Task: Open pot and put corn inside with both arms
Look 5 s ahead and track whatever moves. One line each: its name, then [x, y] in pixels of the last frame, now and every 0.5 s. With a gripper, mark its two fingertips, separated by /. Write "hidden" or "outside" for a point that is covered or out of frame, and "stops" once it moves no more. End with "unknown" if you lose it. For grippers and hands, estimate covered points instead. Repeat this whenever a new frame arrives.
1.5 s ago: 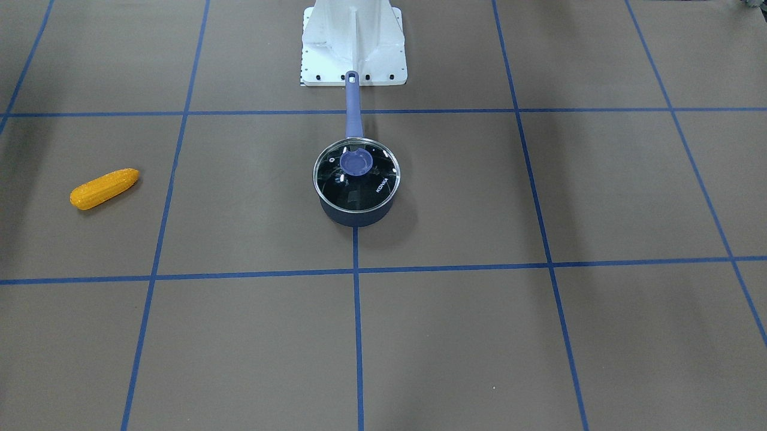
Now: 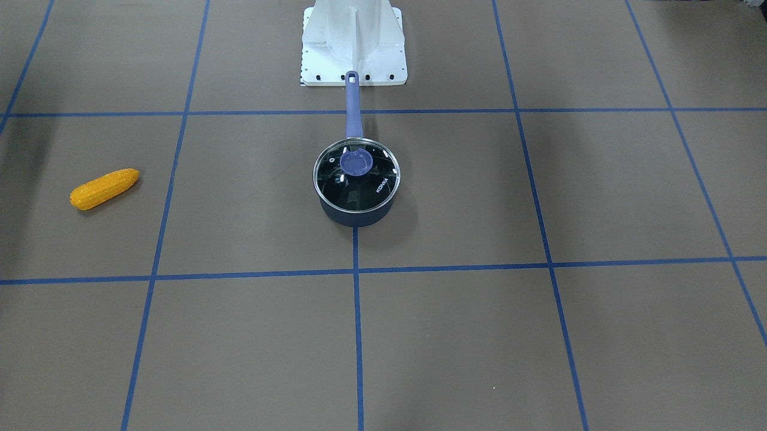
robot's left gripper: outside outside/[732, 163] [669, 170]/[624, 168] [583, 168]/[534, 169] [491, 167]/[441, 172] [425, 156]/[377, 162] [396, 146]/[350, 151] [383, 156]/[339, 161] [378, 161]/[336, 166] [375, 164]/[338, 169] [367, 161]/[336, 164]
robot's right gripper: outside outside outside outside [32, 199]/outside [58, 181]/[26, 170] [78, 178]/[46, 167] [82, 179]/[50, 167] stops

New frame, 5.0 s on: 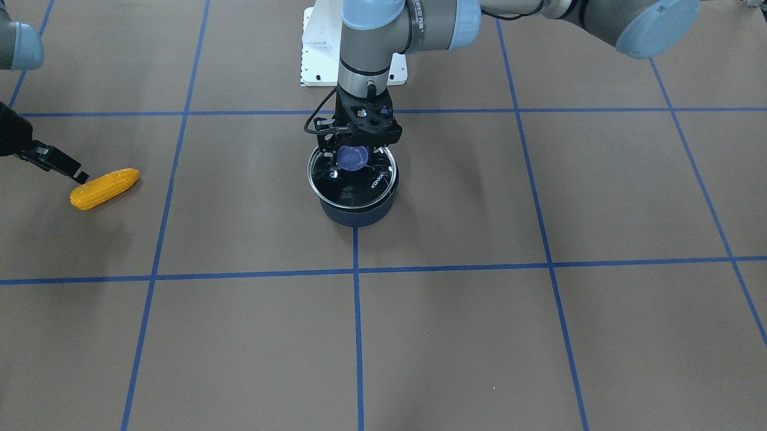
glass lid with blue knob: [352, 171] [410, 162] [468, 154] [523, 155] [562, 163] [583, 175] [603, 187] [607, 188] [611, 189] [612, 194] [612, 202]
yellow corn cob: [104, 188] [104, 188] [104, 188] [104, 188] [104, 188] [105, 189] [105, 191] [106, 194] [106, 197] [112, 200] [122, 201]
robot's left gripper: [367, 161]/[336, 164] [395, 146]/[363, 146] [481, 143]/[448, 139] [538, 144]/[506, 140] [586, 155]/[554, 150] [610, 171]/[578, 165] [620, 182]/[590, 175] [625, 181]/[594, 175] [628, 182]/[598, 176] [631, 188]/[601, 182] [629, 197]/[600, 191]
robot's right gripper: [85, 180]/[53, 168] [97, 191]/[64, 178] [109, 200]/[77, 185] [108, 202]/[77, 186] [109, 200]/[77, 185] [114, 200]/[82, 185] [116, 200]/[88, 188] [116, 199]/[99, 191] [117, 201]/[102, 194] [115, 207]/[100, 199] [127, 211]/[112, 201]

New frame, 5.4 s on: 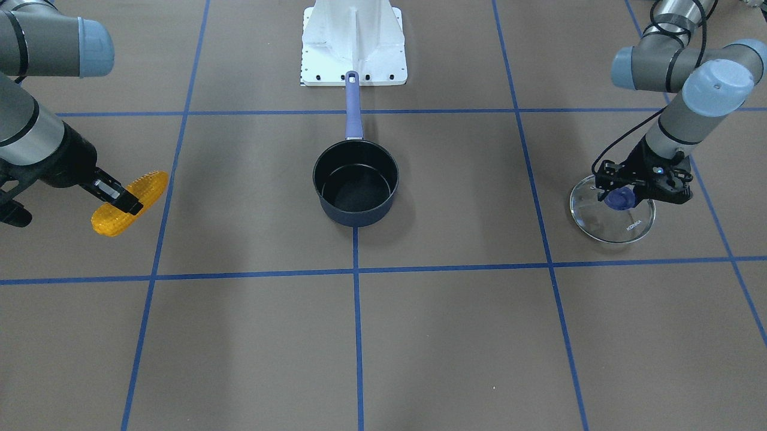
yellow corn cob: [129, 202] [152, 195] [178, 187] [236, 167] [287, 153] [312, 157] [337, 162] [345, 169] [348, 177] [351, 184] [351, 184]
robot's left gripper: [628, 204]/[600, 198] [629, 206]/[600, 200] [637, 207]/[604, 201] [664, 204]/[624, 195] [729, 193]/[688, 182] outside/[750, 166] outside/[765, 157] outside/[765, 157] outside/[765, 157] outside outside
robot's right gripper: [138, 210]/[122, 199] [157, 204]/[142, 192] [183, 195]/[168, 183] [234, 178]/[219, 166] [301, 154]/[285, 145] [338, 144]/[322, 136] [352, 163]/[335, 155] [354, 179]/[338, 171] [361, 182]/[337, 172] [319, 196]/[275, 186] [165, 244]/[108, 243]

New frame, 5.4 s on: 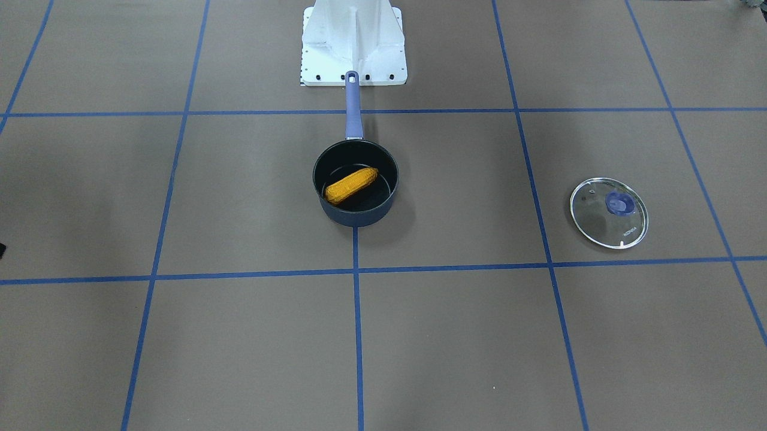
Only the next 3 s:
robot's right gripper: [3, 254]/outside outside outside outside outside outside outside

